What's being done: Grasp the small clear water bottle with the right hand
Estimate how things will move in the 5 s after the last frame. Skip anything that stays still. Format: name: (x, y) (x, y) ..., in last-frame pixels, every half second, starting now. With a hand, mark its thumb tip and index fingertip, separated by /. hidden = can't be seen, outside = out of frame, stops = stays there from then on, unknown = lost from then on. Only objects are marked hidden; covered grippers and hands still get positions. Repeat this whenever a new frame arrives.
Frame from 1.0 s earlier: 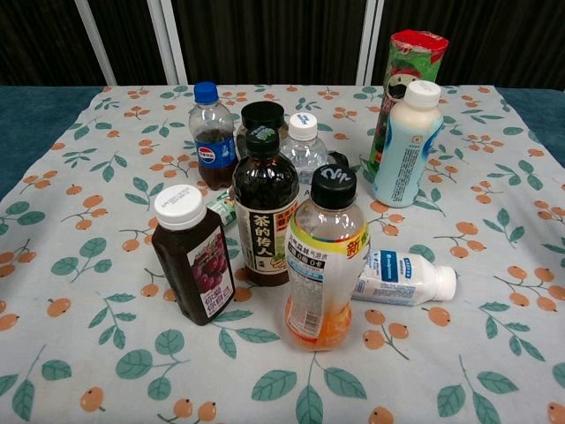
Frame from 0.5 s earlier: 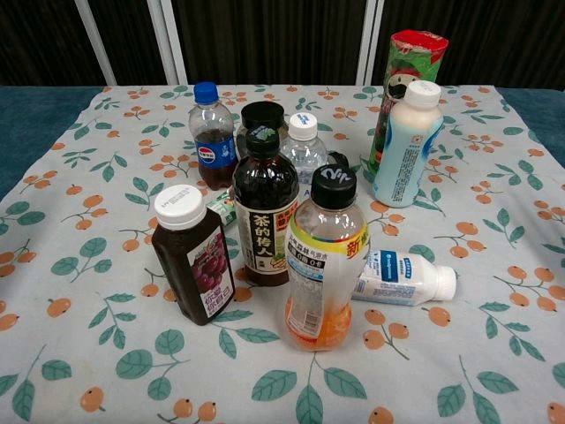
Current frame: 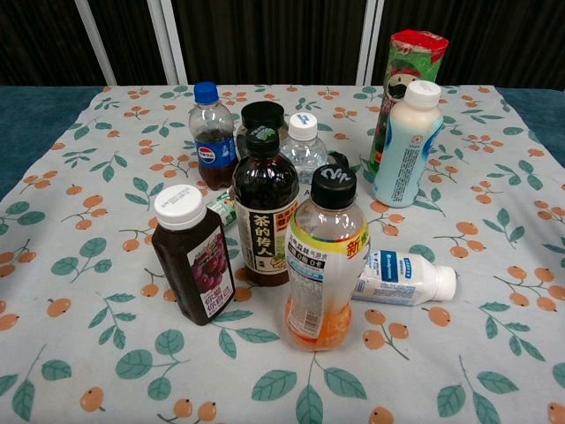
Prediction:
small clear water bottle: (304, 169) (304, 169) (304, 169) (304, 169) (304, 169) (304, 169) (298, 168) (299, 169) (301, 169) (305, 167) (317, 151)
right robot hand: outside outside (485, 252)/(442, 144) (395, 238)/(360, 141) (358, 216)/(327, 130) (341, 201)/(313, 125) (330, 192)/(303, 134) (323, 196)/(297, 145) (315, 198)/(292, 153) (302, 196)/(286, 156) (298, 177)/(290, 149)

